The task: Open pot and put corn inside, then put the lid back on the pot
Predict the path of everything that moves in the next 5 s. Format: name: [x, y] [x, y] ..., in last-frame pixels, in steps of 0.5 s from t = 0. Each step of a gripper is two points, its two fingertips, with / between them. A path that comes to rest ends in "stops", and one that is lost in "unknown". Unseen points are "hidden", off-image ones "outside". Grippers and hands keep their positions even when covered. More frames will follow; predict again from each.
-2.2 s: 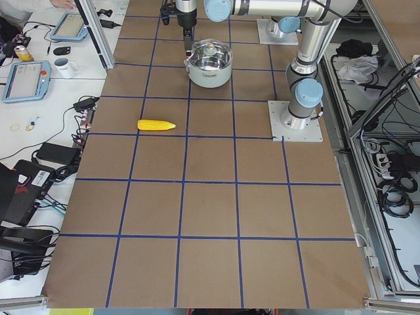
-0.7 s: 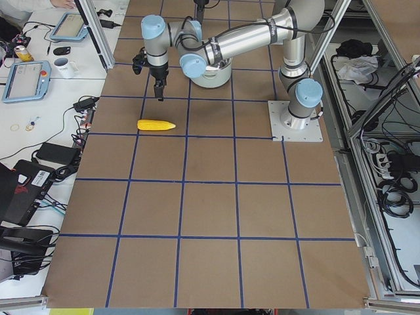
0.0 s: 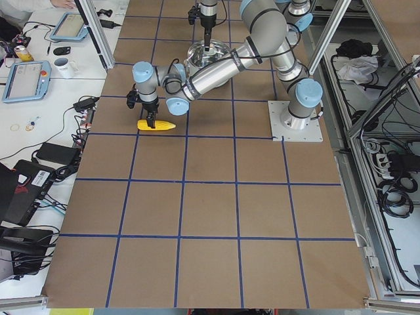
yellow corn cob: [156, 125] [156, 124] [157, 117] [160, 91] [164, 66] [178, 51] [195, 48] [202, 48] [205, 53] [208, 59] [209, 63]
robot's left gripper: [154, 128]/[157, 114] [157, 133]/[159, 120] [157, 130]/[158, 124] [154, 117]/[155, 111] [161, 79]/[161, 78] [181, 53]/[181, 52] [199, 58]/[199, 58] [205, 58]/[205, 57] [207, 57]/[206, 55] [207, 59]/[206, 49] [201, 59]/[199, 48]
robot's right gripper: [207, 51]/[208, 41] [208, 52]/[209, 44] [207, 51]/[207, 46] [197, 33]/[198, 28] [190, 3]/outside outside stops

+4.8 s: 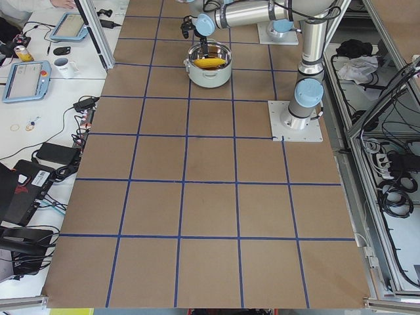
glass pot lid: hidden hidden hidden hidden hidden hidden [201, 36] [203, 42] [205, 49] [207, 53] [208, 54]
robot's left gripper: [207, 58]/[205, 48] [192, 64]/[190, 52] [180, 73]/[181, 62] [168, 63]/[170, 52] [171, 59]/[172, 46] [173, 58]/[174, 45] stops
robot's right gripper: outside outside outside outside outside [194, 15]/[194, 10] [201, 37]/[202, 33] [203, 46]/[204, 41] [204, 49]/[205, 44] stops

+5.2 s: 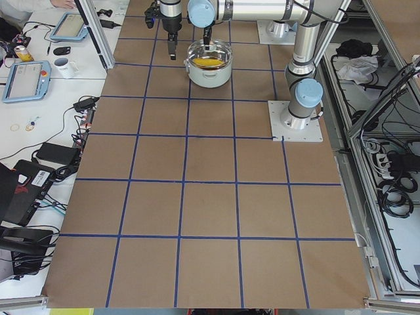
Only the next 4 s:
robot's right gripper: [207, 49]/[208, 44] [208, 50]/[209, 45] [207, 50]/[209, 45] [205, 48]/[206, 38] [196, 10]/[195, 2] outside outside stops

